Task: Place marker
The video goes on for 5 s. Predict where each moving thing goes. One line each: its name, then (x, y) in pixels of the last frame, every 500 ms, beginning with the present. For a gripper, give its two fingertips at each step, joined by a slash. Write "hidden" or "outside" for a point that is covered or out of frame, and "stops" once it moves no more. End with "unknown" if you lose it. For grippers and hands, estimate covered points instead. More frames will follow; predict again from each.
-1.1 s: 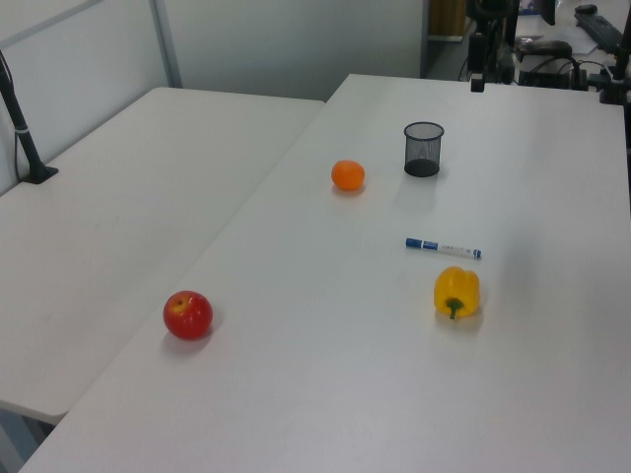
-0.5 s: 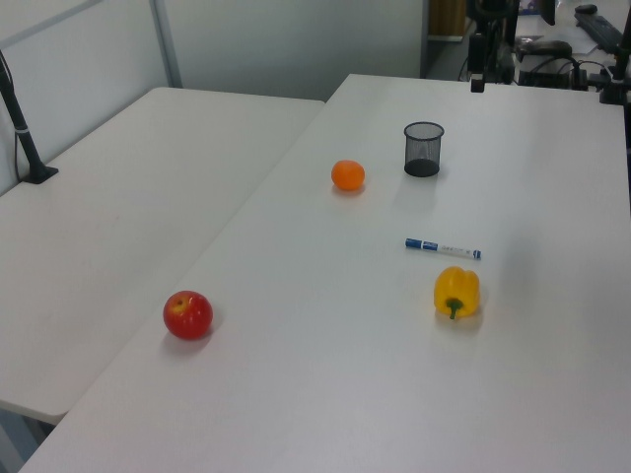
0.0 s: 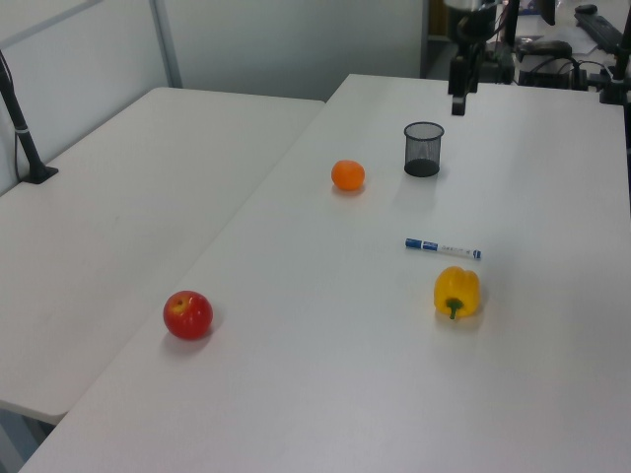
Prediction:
blue and white marker: (443, 248) (443, 248) (443, 248) (443, 248) (443, 248) (443, 246) (443, 229) (456, 173) (462, 134) (450, 98) (419, 93)
gripper: (469, 94)/(457, 115) (435, 157)/(422, 179) (429, 205)/(420, 232) (434, 226)/(428, 248) (427, 239)/(423, 251) (426, 243)/(424, 248) (423, 230)/(422, 235) (437, 168)/(435, 172) (451, 128)/(448, 132) (437, 89)/(434, 92) (407, 81)/(404, 84)

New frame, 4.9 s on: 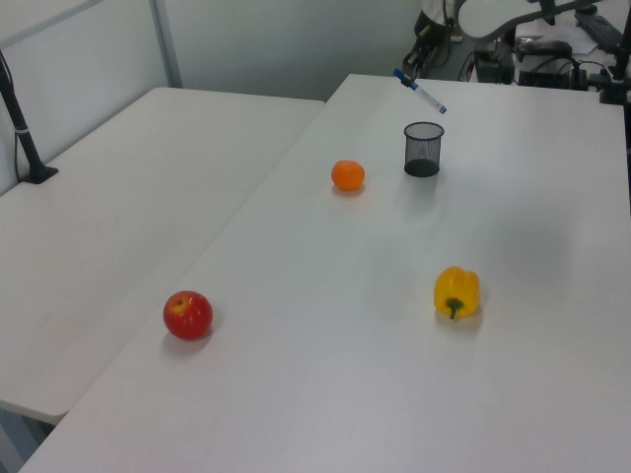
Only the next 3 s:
blue and white marker: (420, 91) (413, 107) (416, 118) (421, 140) stops
gripper: (409, 81)/(406, 84) (402, 95)/(399, 98) (407, 107)/(403, 110) (413, 100)/(398, 114) (406, 95)/(388, 114) (402, 114)/(388, 136) (454, 109)/(444, 133)

